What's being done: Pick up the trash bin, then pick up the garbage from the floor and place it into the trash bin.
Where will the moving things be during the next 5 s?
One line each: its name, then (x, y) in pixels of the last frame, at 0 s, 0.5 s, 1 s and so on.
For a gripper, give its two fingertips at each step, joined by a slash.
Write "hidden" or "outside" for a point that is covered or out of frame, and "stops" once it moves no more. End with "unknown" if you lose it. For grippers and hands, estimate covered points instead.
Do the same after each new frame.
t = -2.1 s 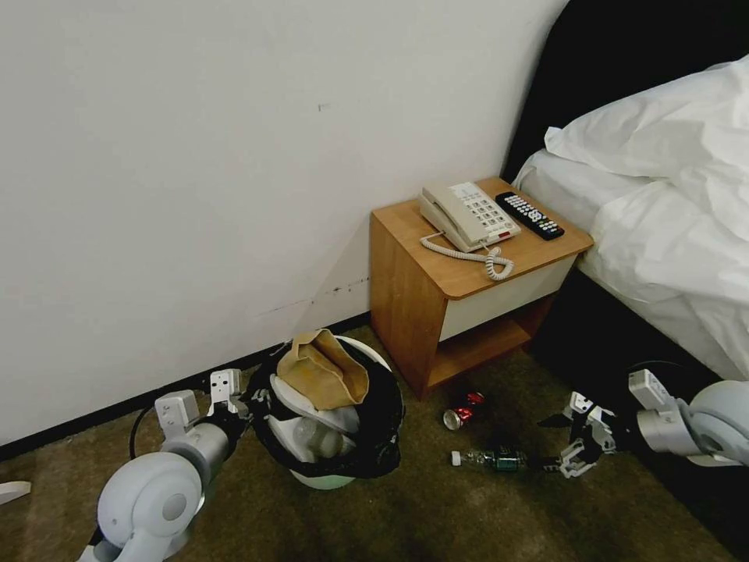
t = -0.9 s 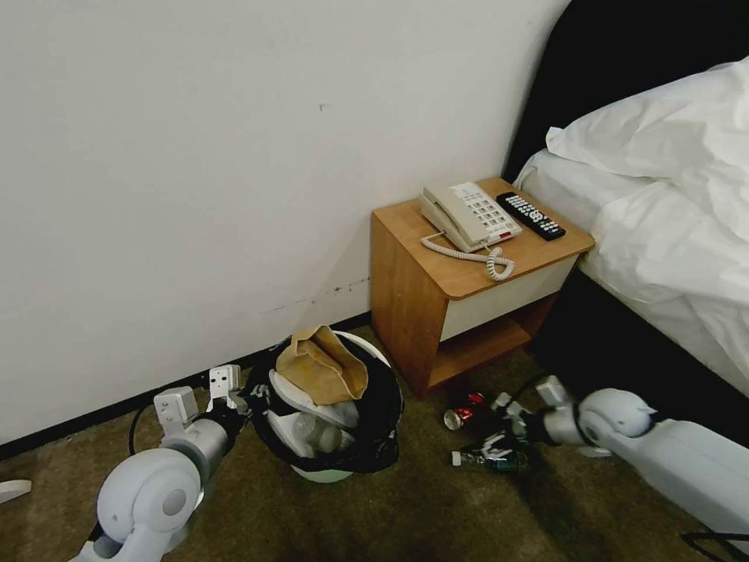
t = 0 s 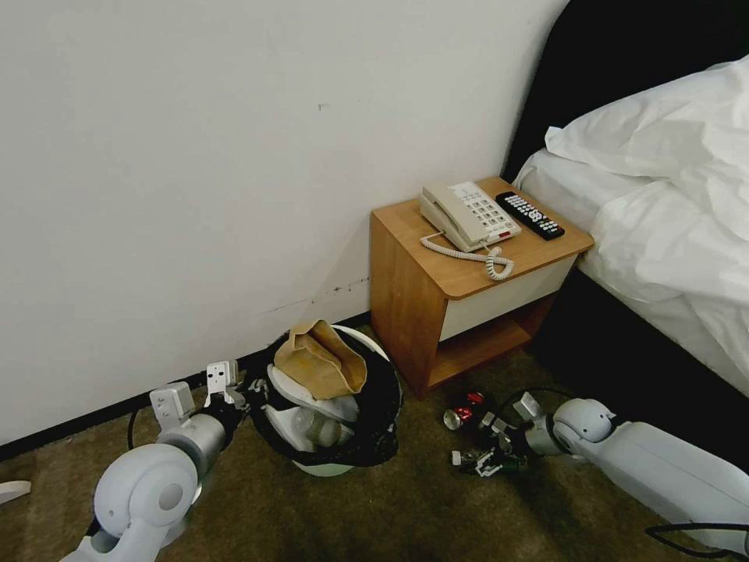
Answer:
green trash bin with black liner: (325, 400) (326, 400) (326, 399) (327, 403) (327, 407) (328, 411) (329, 414) (334, 413) (340, 411) (350, 414) (361, 421)
clear plastic bottle with green label: (491, 460) (491, 462) (490, 465) (497, 447) (505, 423) (514, 398) (490, 352) (456, 320) (430, 304) (401, 319) (378, 356)
robot's left gripper: (269, 374)/(271, 374) (270, 375)/(272, 374) (270, 373)/(272, 373) (271, 375)/(273, 374) (275, 377)/(277, 376) (277, 380)/(279, 380) (274, 383)/(276, 383) (281, 383)/(283, 383) (285, 380)/(287, 380) (291, 380)/(293, 379) (308, 386)/(310, 386)
robot's right gripper: (479, 442)/(462, 469) (485, 448)/(468, 476) (486, 449)/(469, 476) (486, 451)/(476, 467) (504, 466)/(499, 474) (523, 414)/(516, 422) (468, 333)/(459, 340) (450, 281)/(440, 289) (431, 267)/(421, 276) (390, 287)/(380, 299) (360, 343)/(353, 358)

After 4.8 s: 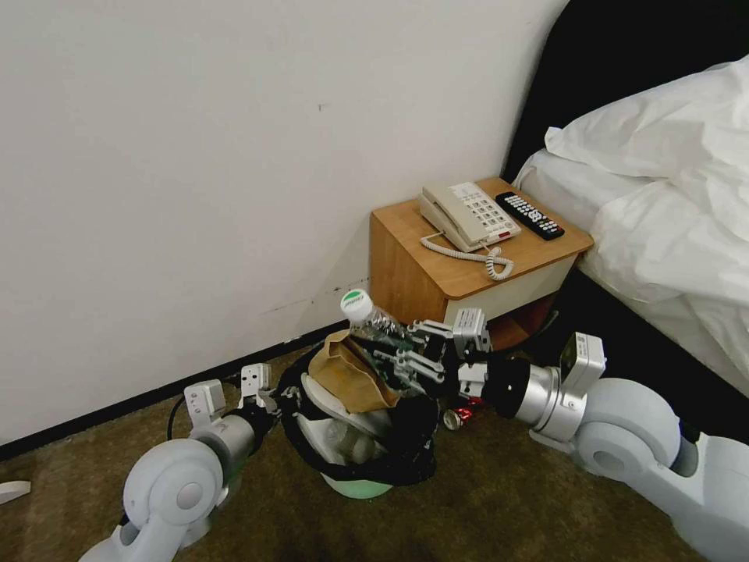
green trash bin with black liner: (357, 419) (367, 425) (367, 421) (369, 411) (367, 404) (364, 400) stops
clear plastic bottle with green label: (385, 342) (367, 378) (361, 394) (364, 401) (368, 403) (375, 398) (382, 393) (379, 394) (376, 396) (371, 398) (369, 398)
robot's left gripper: (302, 383)/(304, 383) (311, 390)/(313, 389) (310, 386)/(312, 386) (308, 378)/(310, 377) (307, 374)/(309, 373) stops
robot's right gripper: (370, 320)/(362, 333) (349, 357)/(342, 372) (343, 375)/(337, 390) (348, 384)/(342, 398) (352, 385)/(346, 398) (358, 381)/(352, 394) (366, 376)/(360, 388) (369, 370)/(358, 392) (368, 372)/(355, 398) stops

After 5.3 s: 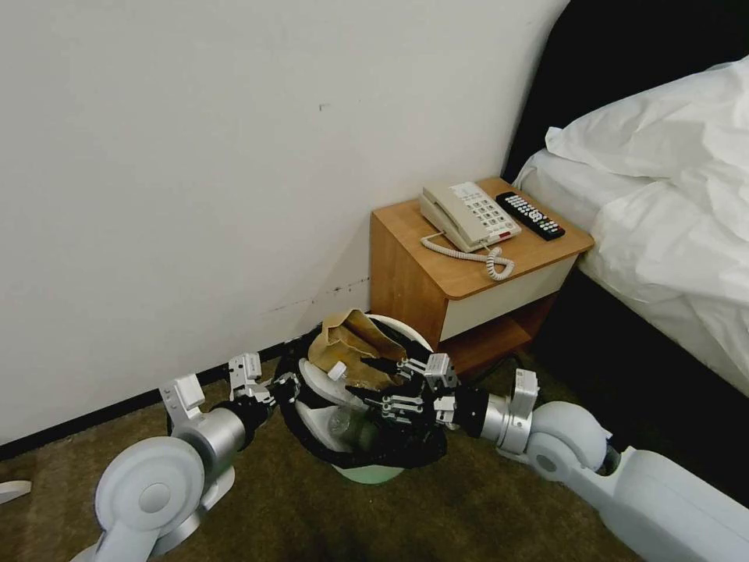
green trash bin with black liner: (360, 399) (362, 398) (358, 400) (349, 404) (336, 405) (322, 401) (310, 398) (303, 397) (297, 396) stops
clear plastic bottle with green label: (371, 397) (371, 396) (367, 399) (361, 403) (349, 405) (333, 403) (321, 400) (315, 398) (310, 396) stops
robot's left gripper: (305, 370)/(307, 370) (304, 372)/(306, 372) (301, 375)/(303, 374) (291, 381)/(292, 380) (281, 381)/(283, 381) (259, 381)/(261, 380) (248, 378)/(250, 378) (242, 377)/(244, 376) (234, 376)/(236, 375) stops
robot's right gripper: (368, 361)/(353, 389) (375, 347)/(361, 378) (376, 344)/(361, 374) (384, 322)/(367, 352) (390, 311)/(372, 341) (417, 302)/(395, 326) (451, 328)/(414, 345) (452, 363)/(413, 363) (463, 388)/(425, 368) (476, 413)/(441, 384) (467, 429)/(437, 395)

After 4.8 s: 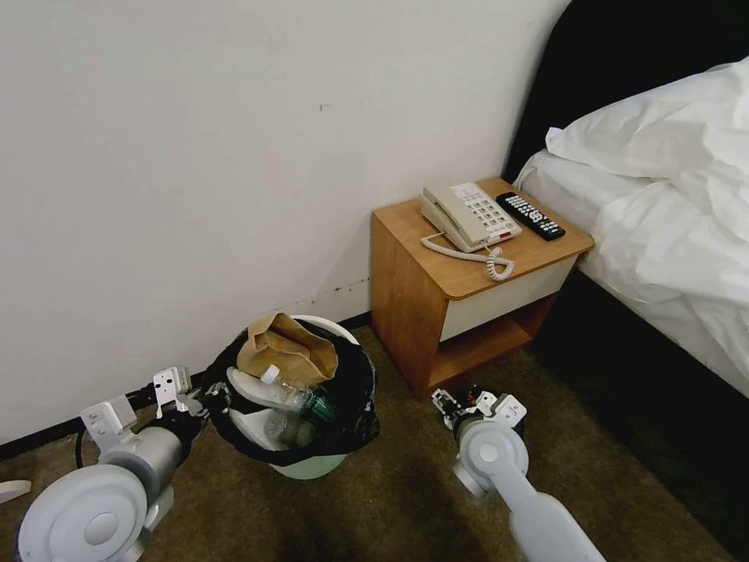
green trash bin with black liner: (293, 396) (290, 399) (291, 399) (294, 400) (297, 400) (298, 400) (301, 400) (304, 400) (306, 401) stops
clear plastic bottle with green label: (307, 397) (304, 402) (305, 402) (308, 402) (311, 403) (312, 403) (315, 403) (318, 403) stops
robot's left gripper: (232, 378)/(234, 377) (229, 381)/(231, 380) (230, 381)/(232, 380) (234, 382)/(236, 381) (237, 381)/(239, 380) (239, 380)/(241, 379) (243, 380)/(245, 380) (245, 381)/(247, 380) (246, 381)/(248, 381) stops
robot's right gripper: (471, 427)/(439, 394) (468, 428)/(440, 395) (477, 428)/(448, 395) (477, 426)/(451, 393) (475, 422)/(449, 389) (476, 422)/(450, 391) (484, 422)/(457, 392) (481, 421)/(454, 393) (483, 422)/(455, 394) (488, 419)/(460, 392) (492, 419)/(463, 392)

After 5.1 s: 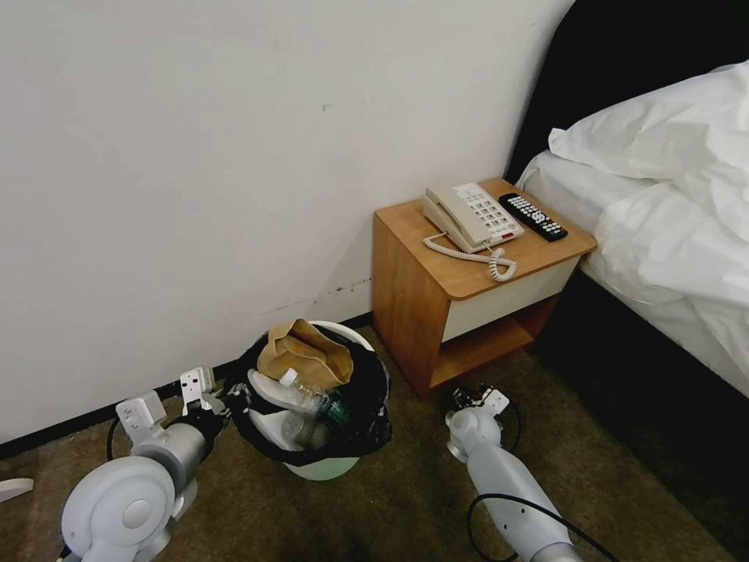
green trash bin with black liner: (310, 399) (308, 398) (307, 397) (311, 400) (314, 403) (317, 405) (318, 410) (320, 416) (322, 422) (330, 425) (336, 422)
clear plastic bottle with green label: (324, 402) (322, 402) (321, 400) (324, 402) (328, 405) (331, 408) (332, 413) (334, 420) (335, 428) (342, 429) (350, 428)
crushed red soda can: (466, 410) (467, 410) (463, 411) (457, 411) (465, 399) (482, 388) (483, 366) (471, 335) (459, 304) (420, 304) (382, 335)
robot's left gripper: (251, 380)/(253, 379) (249, 379)/(251, 378) (248, 378)/(250, 378) (251, 380)/(253, 379) (254, 381)/(256, 380) (258, 382)/(260, 381) (258, 390)/(260, 389) (259, 402)/(260, 401) (263, 405)/(264, 404) (270, 400)/(272, 400) (278, 398)/(280, 397)
robot's right gripper: (494, 419)/(464, 393) (493, 423)/(465, 400) (486, 420)/(467, 404) (477, 420)/(459, 405) (479, 405)/(460, 389) (506, 392)/(486, 376) (524, 377)/(501, 361) (521, 322)/(494, 310) (489, 259)/(460, 255) (421, 260)/(395, 267) (379, 290)/(355, 305)

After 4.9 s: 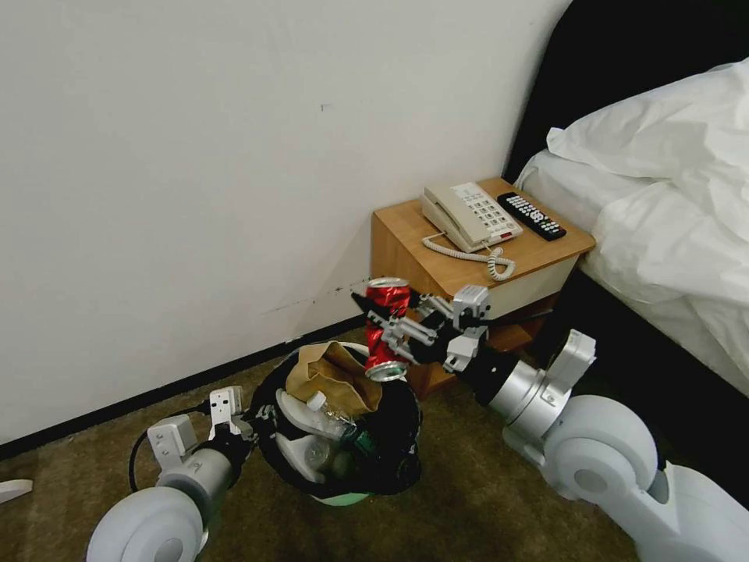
crushed red soda can: (387, 329) (360, 361) (344, 387) (346, 399) (370, 413) (374, 416) (379, 413) (380, 416) (380, 418) stops
robot's right gripper: (387, 283)/(362, 297) (356, 317)/(332, 335) (337, 347)/(313, 366) (344, 361)/(321, 378) (354, 359)/(326, 377) (365, 360)/(333, 378) (369, 350)/(333, 368) (381, 336)/(343, 356) (389, 329)/(348, 354) (402, 315)/(359, 343) (477, 278)/(425, 302)

